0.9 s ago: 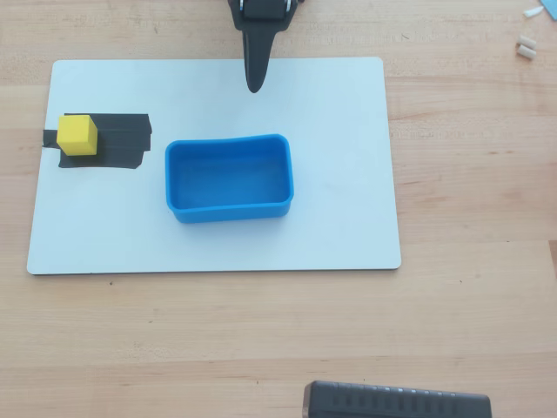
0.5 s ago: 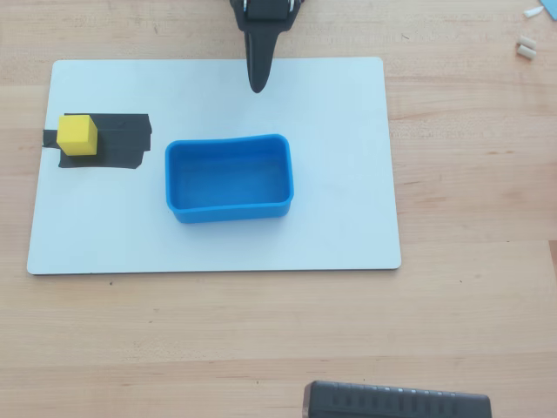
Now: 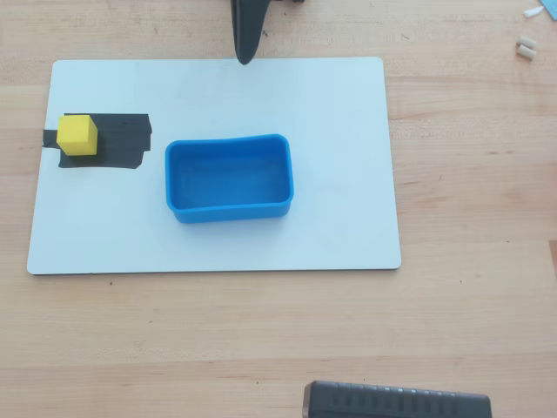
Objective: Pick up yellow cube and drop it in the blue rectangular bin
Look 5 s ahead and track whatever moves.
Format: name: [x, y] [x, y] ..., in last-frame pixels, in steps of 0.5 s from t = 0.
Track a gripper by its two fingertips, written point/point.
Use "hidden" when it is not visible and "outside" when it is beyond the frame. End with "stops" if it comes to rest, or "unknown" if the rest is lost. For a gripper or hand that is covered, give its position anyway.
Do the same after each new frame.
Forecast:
yellow cube: [77, 135] [77, 135] [77, 135] [77, 135] [77, 135] [82, 133] [103, 121] [167, 122] [249, 146] [238, 167] [230, 184]
gripper: [243, 62]/[243, 62] [163, 55]/[163, 55] [85, 74]/[85, 74] [66, 107]/[66, 107] [67, 111]/[62, 145] [80, 118]/[75, 155] [88, 114]/[83, 138] [179, 108]/[177, 134] [250, 143]/[253, 165] [245, 141]/[248, 168] [250, 81]/[251, 88]

